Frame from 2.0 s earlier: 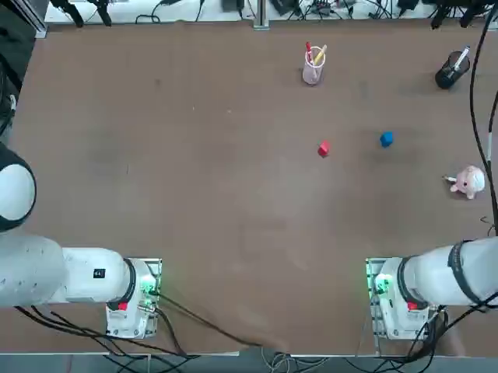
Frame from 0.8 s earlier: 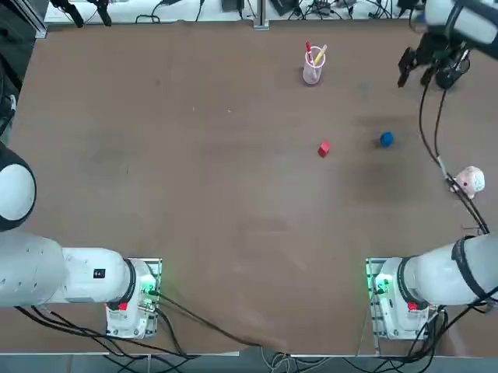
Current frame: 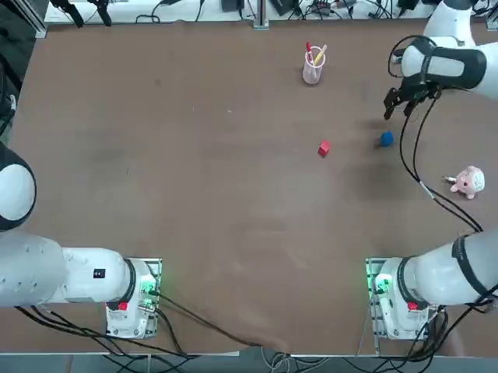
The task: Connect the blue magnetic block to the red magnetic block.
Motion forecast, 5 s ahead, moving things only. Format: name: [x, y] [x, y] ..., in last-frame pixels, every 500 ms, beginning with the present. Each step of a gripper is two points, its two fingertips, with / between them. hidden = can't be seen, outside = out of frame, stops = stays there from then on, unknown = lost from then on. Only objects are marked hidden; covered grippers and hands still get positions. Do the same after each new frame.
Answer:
blue magnetic block: [387, 139] [387, 139] [387, 139] [387, 139] [386, 136] [384, 131] [383, 127] stops
right gripper: [387, 119]/[407, 115] [381, 131]/[400, 127] [379, 136]/[397, 132] [378, 141]/[394, 136] [377, 139]/[393, 134] [377, 134]/[392, 130] [377, 129]/[391, 125] [377, 123]/[395, 120] [367, 113]/[387, 106] [343, 123]/[360, 112] [323, 141]/[339, 128]

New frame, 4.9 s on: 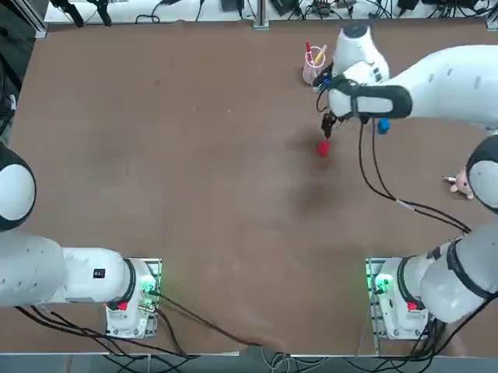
red magnetic block: [324, 148] [324, 148] [324, 148] [324, 148] [323, 149] [324, 150] [324, 151] [329, 140] [342, 132] [357, 126] [369, 121]
right gripper: [327, 138]/[342, 124] [314, 150]/[329, 138] [314, 155]/[329, 143] [317, 155]/[328, 144] [317, 157]/[328, 146] [319, 157]/[328, 146] [321, 157]/[328, 146] [324, 145]/[335, 139] [337, 134]/[347, 135] [353, 124]/[361, 132] [366, 116]/[372, 130]

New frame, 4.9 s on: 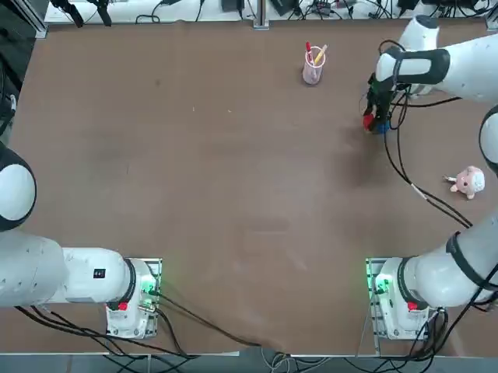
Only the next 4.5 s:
right gripper: [366, 116]/[372, 130] [366, 115]/[371, 129] [368, 116]/[373, 130] [370, 117]/[375, 131] [371, 117]/[376, 132] [371, 117]/[375, 133] [370, 113]/[375, 131] [370, 93]/[378, 115] [383, 66]/[399, 84] [395, 47]/[418, 60]

